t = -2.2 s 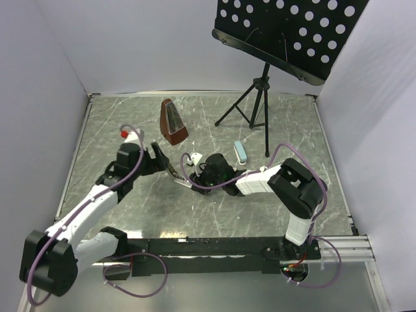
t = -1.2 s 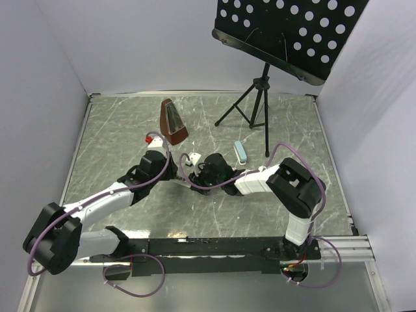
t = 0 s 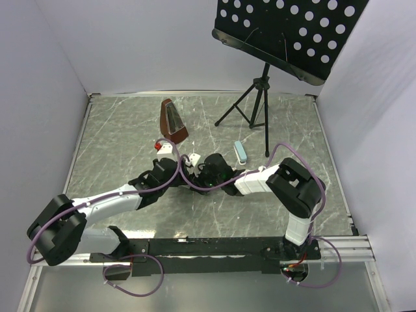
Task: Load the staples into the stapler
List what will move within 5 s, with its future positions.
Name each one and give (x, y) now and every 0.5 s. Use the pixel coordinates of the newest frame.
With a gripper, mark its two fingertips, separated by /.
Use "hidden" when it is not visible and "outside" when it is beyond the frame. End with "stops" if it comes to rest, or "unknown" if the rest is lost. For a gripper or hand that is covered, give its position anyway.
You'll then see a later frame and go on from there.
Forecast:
robot's left gripper: (174, 174)/(189, 174) (169, 177)/(189, 176) (168, 179)/(188, 178) (166, 176)/(186, 180) (179, 181)/(195, 194) (187, 180)/(200, 196) (171, 175)/(188, 185) (136, 154)/(158, 152) (129, 154)/(154, 152) (121, 150)/(145, 147) (117, 148)/(141, 145)
robot's right gripper: (190, 188)/(193, 183) (190, 189)/(192, 184) (189, 192)/(191, 186) (188, 196)/(190, 191) (192, 196)/(193, 191) (191, 194)/(193, 188) (192, 194)/(199, 180) (193, 181)/(203, 168) (194, 188)/(203, 178) (198, 196)/(207, 187) (187, 186)/(194, 170)

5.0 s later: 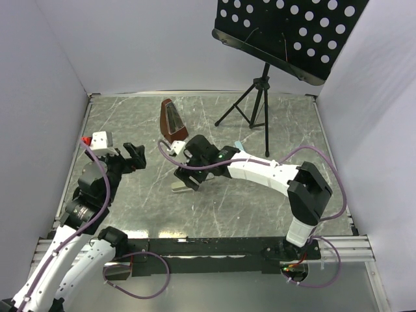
beige stapler: (184, 187) (184, 187) (185, 187) (191, 183) (226, 175) (256, 171) (253, 160) (251, 153) stops
robot's left gripper: (118, 149)/(142, 146) (101, 151)/(126, 144) (100, 152)/(124, 145) (100, 152)/(125, 145) (101, 152)/(125, 145) (101, 152)/(125, 145) (100, 152)/(125, 145) (100, 152)/(125, 145) (95, 154)/(119, 145) (82, 160)/(102, 145) (79, 160)/(99, 145)
robot's right gripper: (187, 186)/(195, 171) (184, 190)/(187, 175) (186, 189)/(187, 182) (189, 188)/(191, 182) (232, 170)/(238, 167) (254, 171)/(260, 171) (249, 151)/(255, 151) (248, 153)/(258, 152) (260, 146)/(282, 149) (294, 154)/(317, 161) (304, 160)/(328, 168)

